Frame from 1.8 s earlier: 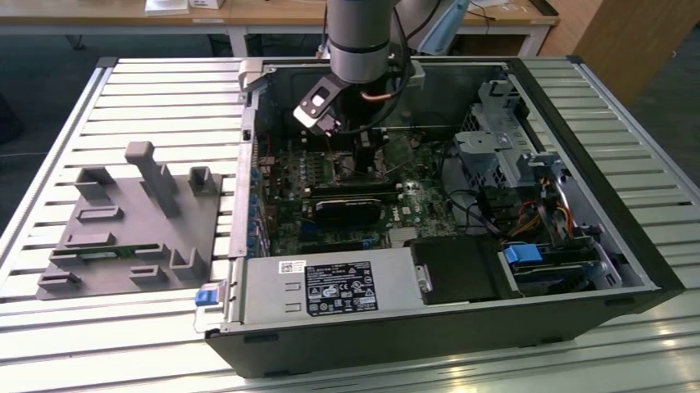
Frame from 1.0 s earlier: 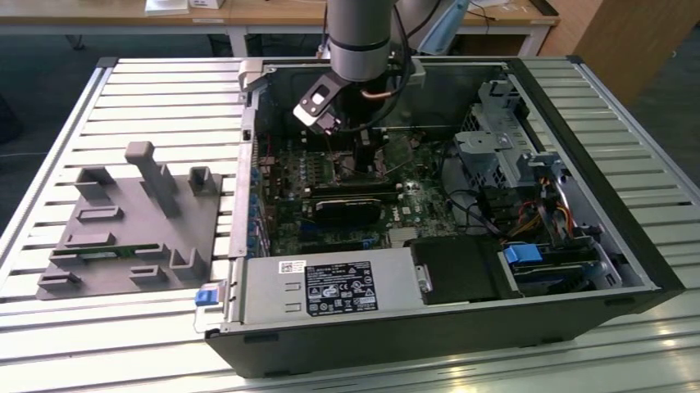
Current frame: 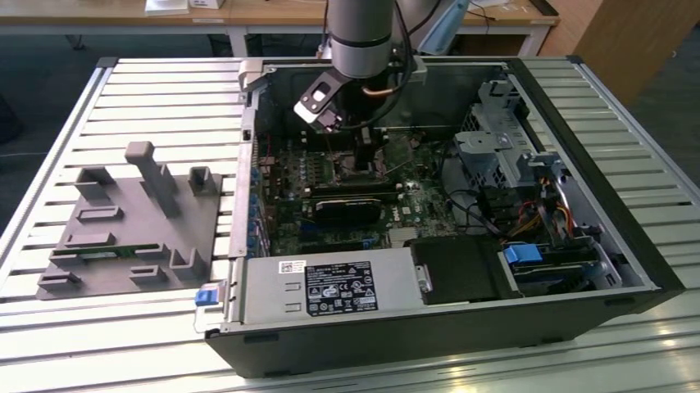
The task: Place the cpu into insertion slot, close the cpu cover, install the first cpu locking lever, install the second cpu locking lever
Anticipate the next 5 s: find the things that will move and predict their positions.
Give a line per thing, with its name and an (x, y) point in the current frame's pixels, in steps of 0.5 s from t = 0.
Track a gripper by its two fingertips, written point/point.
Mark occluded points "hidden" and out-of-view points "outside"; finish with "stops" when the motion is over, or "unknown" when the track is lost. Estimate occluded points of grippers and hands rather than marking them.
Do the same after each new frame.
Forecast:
gripper: (368, 190)/(362, 167) (367, 185)/(364, 173) (367, 182)/(366, 177) (368, 179)/(368, 179) (368, 178)/(368, 178) stops

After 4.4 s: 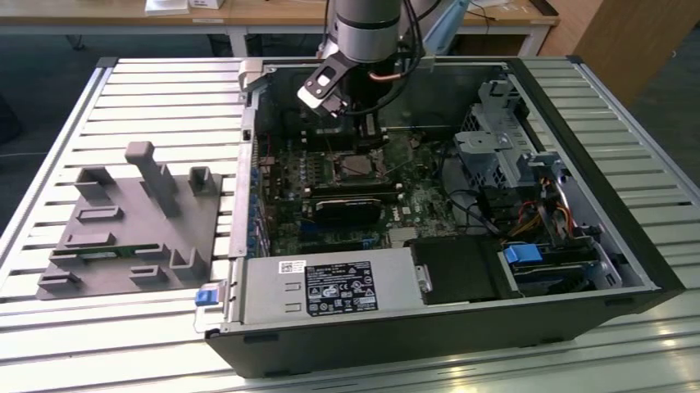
gripper: (368, 171)/(368, 171) (368, 172)/(368, 172) (370, 177)/(370, 176) (372, 175)/(372, 174) (372, 168)/(372, 167) (376, 166)/(376, 166) (389, 164)/(389, 164) (400, 162)/(400, 162) (405, 162)/(404, 161) stops

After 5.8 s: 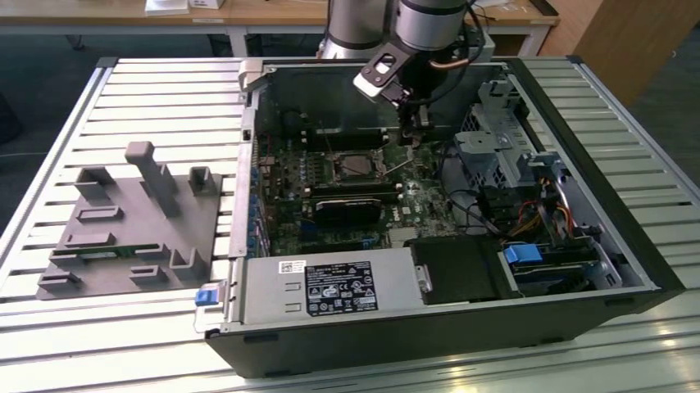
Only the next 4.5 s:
gripper: (411, 161)/(411, 161) (412, 161)/(412, 161) (414, 161)/(414, 160) (417, 160)/(416, 160) (421, 160)/(421, 160) (424, 159)/(424, 159) (427, 158)/(427, 158) stops

